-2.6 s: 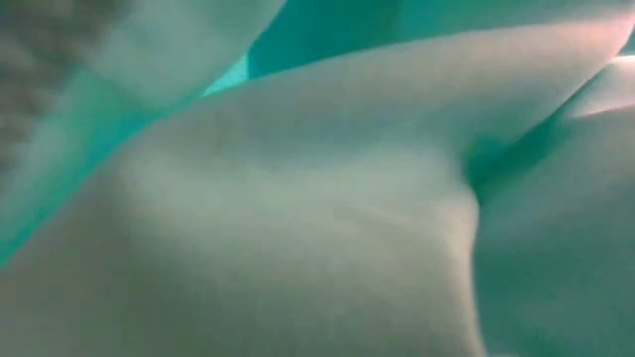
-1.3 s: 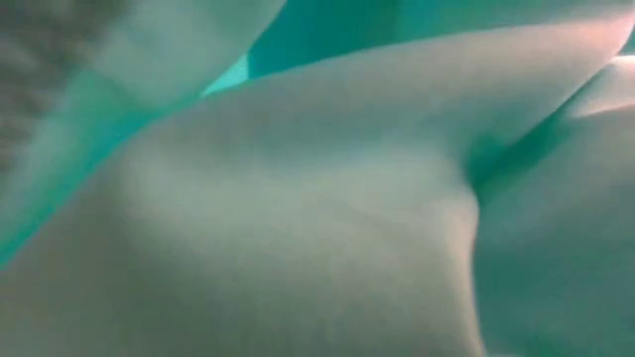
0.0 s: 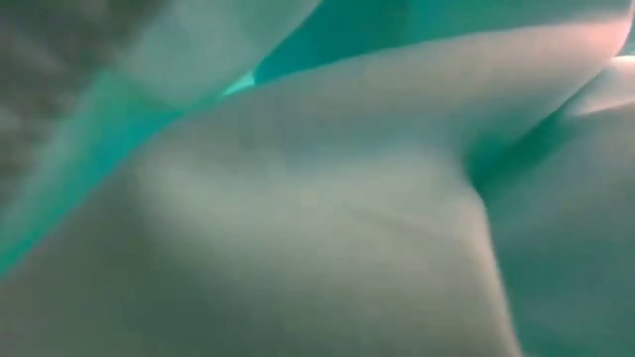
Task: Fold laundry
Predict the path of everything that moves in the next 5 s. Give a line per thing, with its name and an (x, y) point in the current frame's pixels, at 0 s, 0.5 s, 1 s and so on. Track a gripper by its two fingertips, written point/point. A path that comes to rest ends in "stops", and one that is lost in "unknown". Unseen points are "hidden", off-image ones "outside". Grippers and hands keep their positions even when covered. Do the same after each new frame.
teal shorts: (335, 180) (461, 169) (427, 129) (404, 154) (382, 178) (359, 203) (359, 203) (358, 204) (357, 201) (358, 201) (359, 206)
left gripper: outside (310, 50)/(308, 54) (270, 0)/(266, 0) (245, 32)/(252, 29) (221, 65)/(238, 58) (196, 97)/(224, 87) (192, 147)/(225, 126) (189, 180)/(218, 160) (202, 159)/(213, 153) (187, 103)/(229, 99) (155, 96)/(226, 99)
right gripper: outside outside outside outside outside (371, 40)/(425, 71) (396, 73)/(446, 83) (411, 95)/(458, 90) (408, 82)/(458, 75) (417, 76)/(465, 67) (432, 111)/(474, 94)

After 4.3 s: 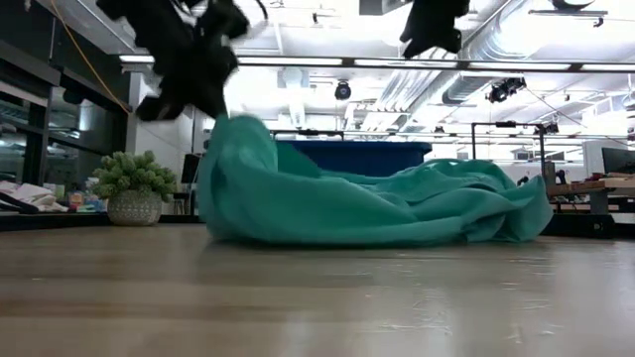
teal shorts: (357, 196) (359, 206) (359, 206) (359, 206) (357, 207) (353, 201) (347, 198) (341, 198) (339, 193) (341, 151) (321, 92)
left gripper: (218, 122)/(226, 119) (155, 87)/(230, 86) (160, 117)/(220, 121) (184, 177)/(202, 165) (169, 224)/(183, 218) (199, 166)/(209, 163) (212, 155)/(219, 152) (219, 156)/(225, 153) (228, 149)/(234, 146) (241, 104)/(247, 100) outside
right gripper: (403, 58)/(456, 53) (431, 100)/(474, 85) (432, 123)/(475, 102) (431, 121)/(473, 101) (431, 121)/(473, 101) (446, 137)/(479, 110) (441, 160)/(462, 146) (431, 186)/(441, 188) (422, 195)/(430, 195) (413, 103)/(423, 103) outside

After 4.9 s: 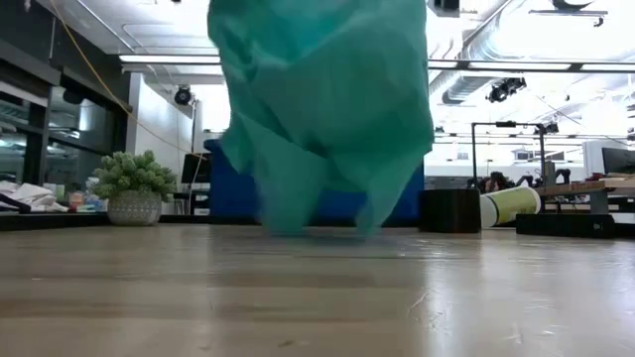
teal shorts: (322, 91) (316, 95) (310, 103) (310, 111) (300, 145) (291, 180) (281, 199) stops
left gripper: outside outside outside (189, 22)/(195, 18) (159, 73)/(166, 69) (129, 123)/(138, 120) (53, 107)/(120, 90) (99, 122)/(163, 110) (132, 145)/(181, 138) (105, 151)/(150, 145) (108, 167)/(150, 159)
right gripper: outside outside outside (440, 2)/(446, 0) (473, 57)/(482, 60) (506, 112)/(518, 119) (511, 104)/(565, 103) (464, 101)/(521, 93) (394, 124)/(452, 126) (424, 161)/(474, 142) (405, 171)/(455, 154)

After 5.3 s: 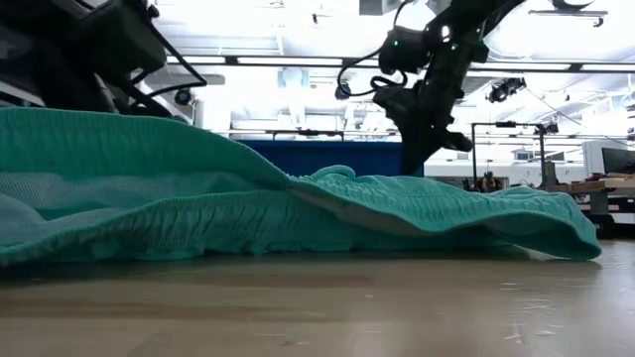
teal shorts: (278, 201) (278, 202) (283, 216) (271, 219) (266, 220) (266, 220) (264, 221) (289, 228) (307, 234) stops
left gripper: (104, 193)/(139, 188) (121, 218)/(134, 215) (164, 220)/(176, 218) (181, 153)/(232, 146) (145, 143)/(221, 148) (149, 204)/(193, 202) (158, 220)/(177, 217) (213, 204)/(227, 200) (240, 162)/(280, 152) (188, 135)/(222, 136) (119, 158)/(163, 156)
right gripper: (405, 179)/(421, 169) (422, 216)/(435, 216) (464, 218)/(476, 218) (413, 162)/(480, 165) (364, 146)/(442, 150) (329, 180)/(371, 185) (372, 211)/(389, 212) (426, 214)/(439, 214) (442, 192)/(463, 194) (434, 177)/(458, 179) (428, 177)/(451, 178)

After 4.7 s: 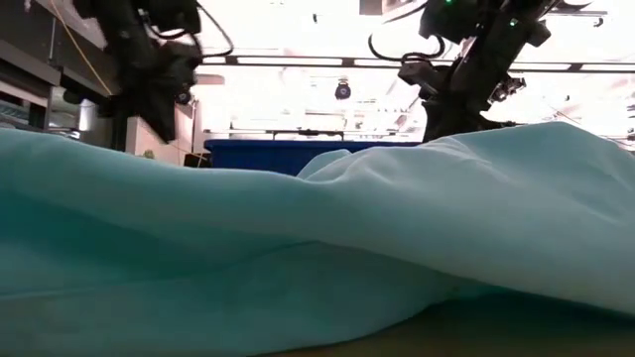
teal shorts: (310, 236) (310, 236) (310, 236) (300, 236) (290, 236) stops
left gripper: (154, 132)/(172, 143) (96, 175)/(157, 164) (112, 199)/(154, 188) (141, 208)/(151, 204) stops
right gripper: (430, 177)/(454, 178) (427, 177)/(449, 178) (427, 177)/(449, 178) (425, 175)/(446, 177) (417, 154)/(471, 161) (392, 174)/(427, 180) (417, 183)/(448, 188) (447, 198)/(471, 200) (435, 199)/(459, 202) (412, 193)/(438, 198) (403, 193)/(428, 198)

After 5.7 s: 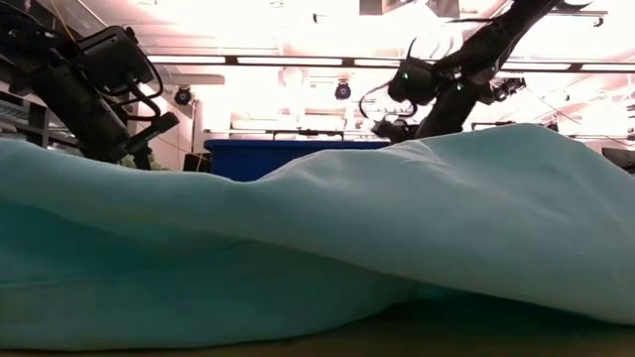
teal shorts: (290, 236) (290, 236) (290, 236) (290, 236) (290, 236) (290, 236) (290, 236) (286, 231) (277, 220) (268, 206) (260, 190)
left gripper: (141, 209)/(150, 205) (141, 209)/(150, 205) (141, 209)/(150, 205) (141, 209)/(150, 205) (141, 209)/(150, 205) (141, 209)/(150, 205) (141, 209)/(150, 205) (151, 194)/(159, 190) (176, 157)/(183, 154) (198, 120)/(205, 117) (210, 91)/(216, 87)
right gripper: (392, 193)/(415, 198) (388, 199)/(408, 203) (384, 204)/(401, 208) (391, 200)/(411, 205) (407, 190)/(432, 195) (414, 201)/(434, 205) (415, 214)/(427, 216) (411, 201)/(419, 202) (406, 167)/(414, 168) (401, 131)/(410, 131) (400, 96)/(409, 96)

